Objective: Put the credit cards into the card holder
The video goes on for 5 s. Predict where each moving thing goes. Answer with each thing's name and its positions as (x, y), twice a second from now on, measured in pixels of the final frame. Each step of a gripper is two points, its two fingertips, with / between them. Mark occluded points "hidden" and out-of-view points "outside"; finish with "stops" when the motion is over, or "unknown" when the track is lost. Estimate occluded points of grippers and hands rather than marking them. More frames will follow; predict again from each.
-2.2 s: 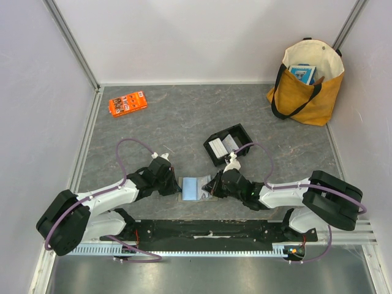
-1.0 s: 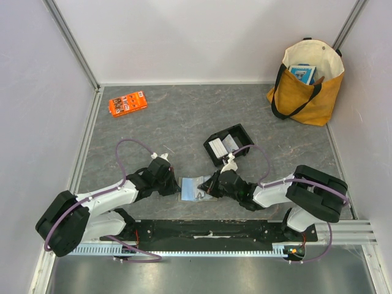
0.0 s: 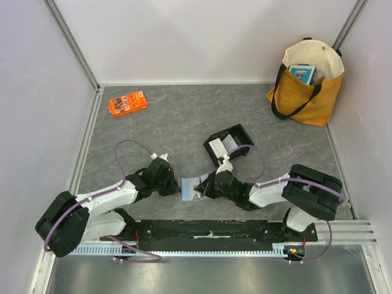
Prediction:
silver credit card: (196, 188) (201, 187) (199, 187) (198, 188) (196, 189) (195, 190) (193, 190) (189, 190) stops
robot's right gripper: (195, 188)/(195, 188) (202, 186)/(202, 186) (198, 186)/(198, 186) (200, 189)/(200, 189) (193, 190)/(193, 190) (194, 189)/(201, 190) (189, 192)/(197, 191) stops

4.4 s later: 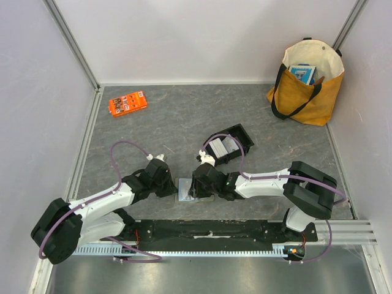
robot's right gripper: (189, 193)/(193, 193) (187, 194)/(191, 193) (190, 176)/(199, 174) (215, 131)/(229, 131) (213, 144)/(227, 143) (212, 148)/(224, 147) (214, 146)/(223, 146) (219, 143)/(222, 143) (222, 141)/(224, 141) (216, 144)/(225, 145) (218, 145)/(222, 145)

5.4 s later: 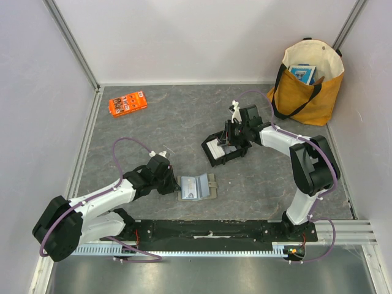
silver credit card: (222, 146) (224, 145) (226, 145) (227, 138) (208, 158) (195, 171) (188, 177) (187, 178) (187, 178) (187, 178) hidden
robot's right gripper: (219, 144)/(221, 144) (223, 142)/(224, 142) (226, 145)/(227, 145) (228, 138)/(228, 138) (210, 155)/(210, 155) (190, 176)/(190, 176) (187, 176)/(187, 176) (187, 177)/(187, 177) (186, 177)/(186, 177) (188, 178)/(188, 178) (192, 176)/(192, 176)

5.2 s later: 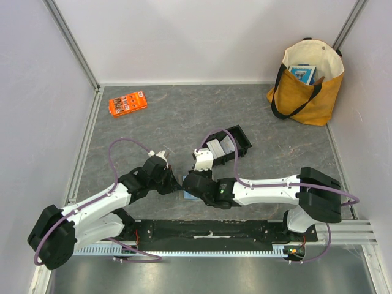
silver credit card: hidden hidden (200, 188) (201, 188) (202, 188) (200, 189) (198, 189) (198, 189) (194, 189) (194, 190) (190, 190)
robot's right gripper: (193, 175)/(193, 175) (198, 174)/(198, 174) (202, 183)/(202, 183) (202, 187)/(202, 187) (202, 186)/(202, 186) (199, 187)/(199, 187) (198, 188)/(198, 188) (199, 186)/(199, 186) (193, 187)/(193, 187) (190, 187)/(197, 187) (187, 189)/(195, 188)

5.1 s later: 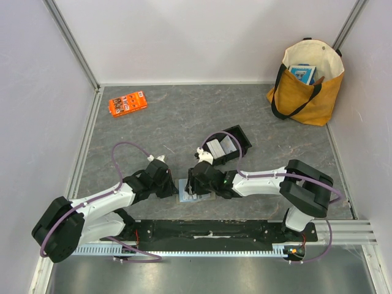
robot's right gripper: (186, 189)/(195, 188) (188, 189)/(189, 189) (185, 182)/(194, 181) (202, 154)/(215, 153) (217, 135)/(231, 136) (213, 142)/(225, 142) (211, 145)/(222, 145) (214, 143)/(221, 143) (213, 142)/(224, 143) (213, 144)/(221, 145) (216, 143)/(220, 143)

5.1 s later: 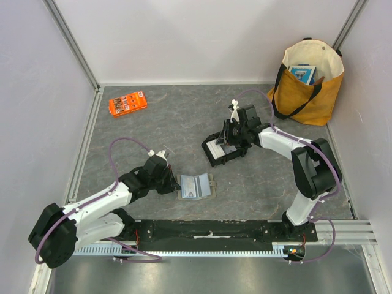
silver credit card: (221, 146) (223, 145) (225, 145) (226, 145) (227, 139) (221, 144) (202, 164) (188, 177) (187, 178) stops
robot's right gripper: (217, 143)/(220, 143) (222, 142)/(222, 142) (226, 142)/(226, 142) (227, 146)/(227, 146) (229, 139)/(229, 139) (224, 141)/(224, 141) (197, 170)/(197, 170) (189, 178)/(189, 178) stops

